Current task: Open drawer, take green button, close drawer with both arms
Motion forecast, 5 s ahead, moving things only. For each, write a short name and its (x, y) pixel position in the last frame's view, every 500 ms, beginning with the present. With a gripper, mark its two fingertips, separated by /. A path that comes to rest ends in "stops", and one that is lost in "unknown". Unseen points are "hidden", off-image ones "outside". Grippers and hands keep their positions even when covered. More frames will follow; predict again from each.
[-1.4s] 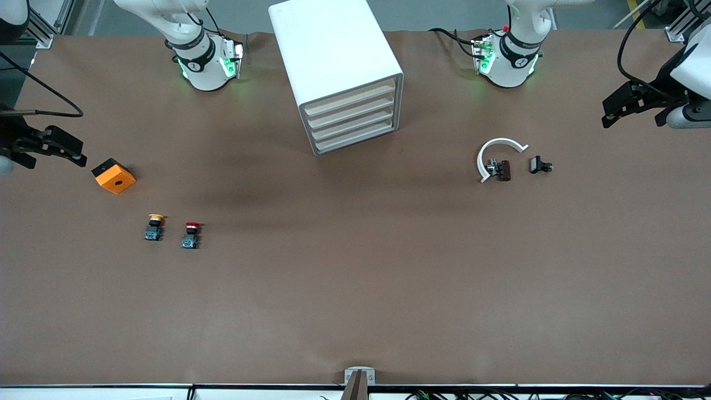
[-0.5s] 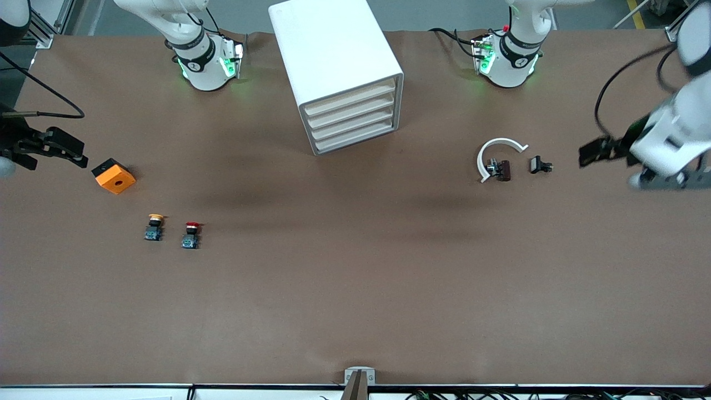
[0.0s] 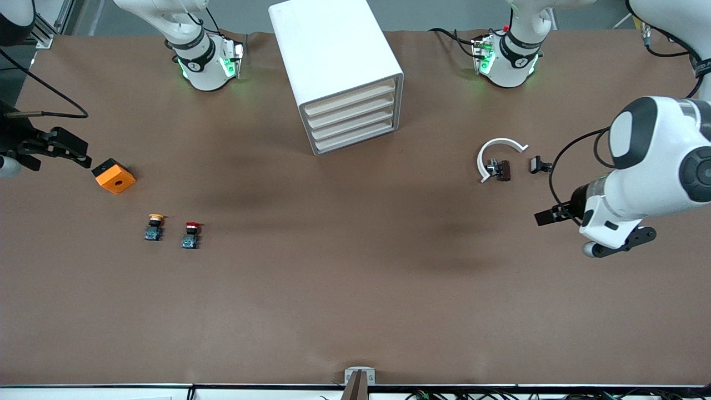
white drawer: (344, 97) (344, 97) (344, 97) (344, 97) (344, 97) (344, 97) (344, 97) (344, 97) (344, 97) (344, 97) (350, 111)
robot's left gripper: (539, 219)/(574, 207) (502, 217)/(528, 194) (470, 204)/(482, 173) (443, 202)/(453, 170) (421, 193)/(431, 163) (393, 178)/(399, 151) (374, 155)/(374, 135) (365, 140)/(364, 126) (358, 130)/(357, 119) (356, 124)/(355, 120) (365, 145)/(365, 142)
robot's right gripper: (41, 167)/(88, 164) (56, 170)/(103, 165) (54, 170)/(102, 166) (50, 170)/(98, 166) (51, 171)/(98, 167) (50, 173)/(98, 169) (50, 173)/(98, 169) (50, 173)/(98, 169) (57, 174)/(105, 168) (79, 174)/(126, 166) (112, 167)/(158, 164)

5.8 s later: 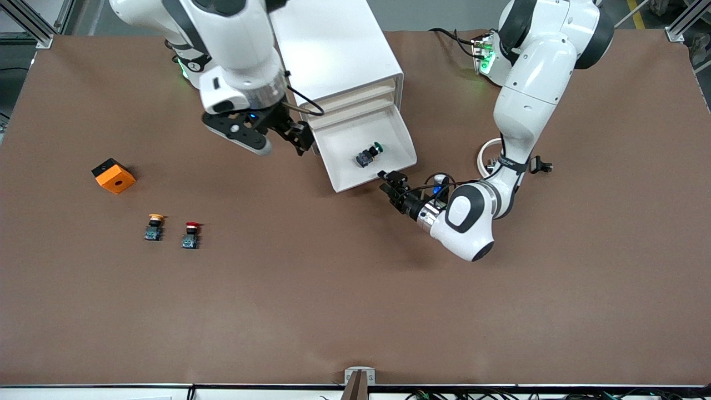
green push button: (369, 153) (369, 153) (369, 153) (369, 153) hidden hidden hidden hidden hidden (307, 167) (264, 192)
robot's left gripper: (381, 185)/(379, 173) (410, 219)/(406, 194) (489, 254)/(485, 221) (520, 255)/(521, 218) (530, 256)/(538, 220) (522, 255)/(541, 225) (526, 243)/(551, 218) (521, 224)/(549, 204) (494, 217)/(523, 203) (460, 206)/(492, 196) (412, 200)/(442, 195)
robot's right gripper: (265, 135)/(300, 151) (314, 139)/(345, 156) (336, 149)/(363, 167) (344, 149)/(368, 169) (349, 145)/(372, 164) (350, 148)/(372, 167) (351, 150)/(374, 168) (357, 156)/(368, 164) (356, 159)/(366, 167) (319, 164)/(331, 172) (245, 205)/(260, 206)

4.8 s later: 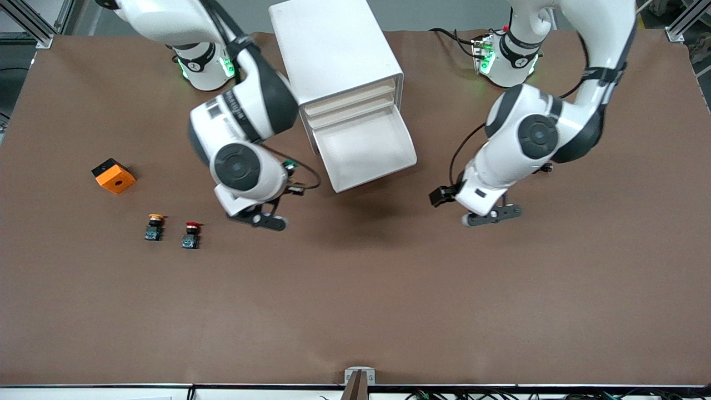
green push button: (287, 174) (243, 208) (229, 220) (224, 229) (222, 235) stops
white drawer: (362, 141) (362, 141) (362, 141) (353, 120) (346, 101) stops
robot's left gripper: (437, 204)/(468, 197) (393, 196)/(421, 190) (380, 188)/(406, 179) (365, 167)/(390, 156) (351, 144)/(376, 134) (348, 139)/(373, 127) (364, 176)/(388, 160) (433, 230)/(458, 210) (511, 246)/(542, 226) (562, 238)/(599, 218) (620, 184)/(666, 171)
robot's right gripper: (277, 183)/(292, 186) (235, 222)/(250, 221) (221, 231)/(234, 231) (211, 244)/(224, 243) (213, 246)/(226, 245) (213, 247)/(228, 246) (202, 242)/(232, 241) (183, 220)/(218, 218) (159, 203)/(198, 201) (104, 194)/(146, 191) (83, 188)/(125, 185)

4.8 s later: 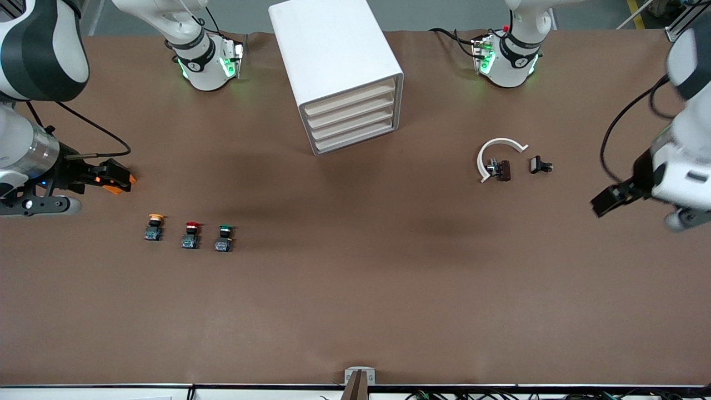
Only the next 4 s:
robot's left gripper: (598, 213)/(640, 197) (628, 138)/(676, 128) (637, 127)/(686, 121) (630, 134)/(678, 129) (602, 139)/(647, 137) (596, 136)/(641, 135) (599, 136)/(645, 134) (603, 134)/(649, 133) (605, 126)/(652, 124)
robot's right gripper: (86, 190)/(128, 187) (78, 186)/(121, 183) (81, 186)/(124, 182) (91, 175)/(134, 171) (72, 158)/(118, 156) (59, 149)/(105, 147) (54, 149)/(100, 148) stops

